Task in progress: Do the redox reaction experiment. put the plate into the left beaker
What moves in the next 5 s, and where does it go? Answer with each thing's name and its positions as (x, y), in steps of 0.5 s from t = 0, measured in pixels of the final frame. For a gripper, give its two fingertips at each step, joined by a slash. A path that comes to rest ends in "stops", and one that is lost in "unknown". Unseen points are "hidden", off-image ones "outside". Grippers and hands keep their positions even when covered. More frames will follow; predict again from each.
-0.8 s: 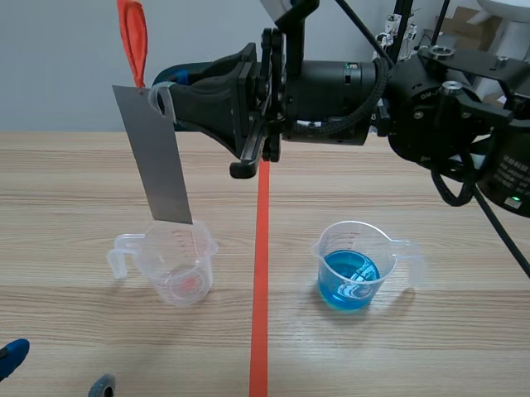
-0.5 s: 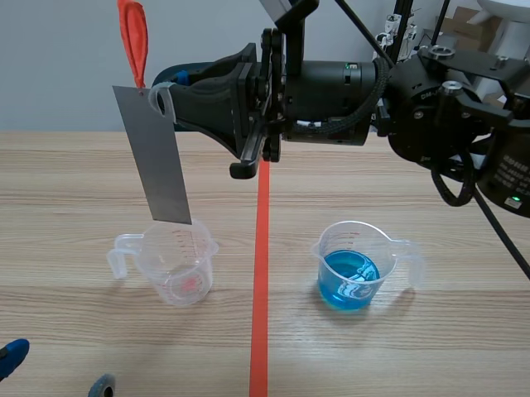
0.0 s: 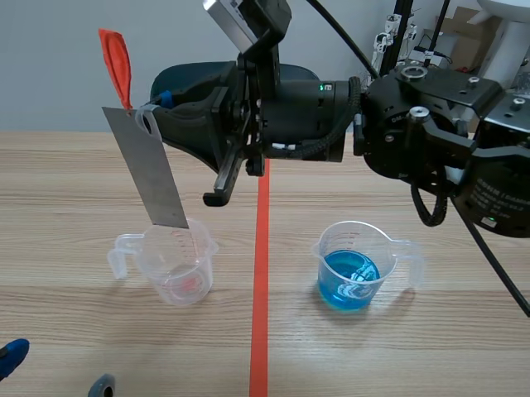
metal plate with red ribbon: (147, 156) (157, 175) (154, 188) (152, 205) (158, 228) (169, 222) (167, 238) (165, 254) (162, 270) (159, 273) (159, 273)
robot's right gripper: (155, 114)/(156, 113) (160, 136)/(161, 135) (148, 148)/(149, 147) (154, 166)/(155, 165) (166, 205)/(167, 205) (174, 202)/(174, 202) (164, 215)/(164, 214) (156, 258)/(177, 200) (156, 268)/(183, 194) (138, 218)/(173, 150) (88, 105)/(140, 50)

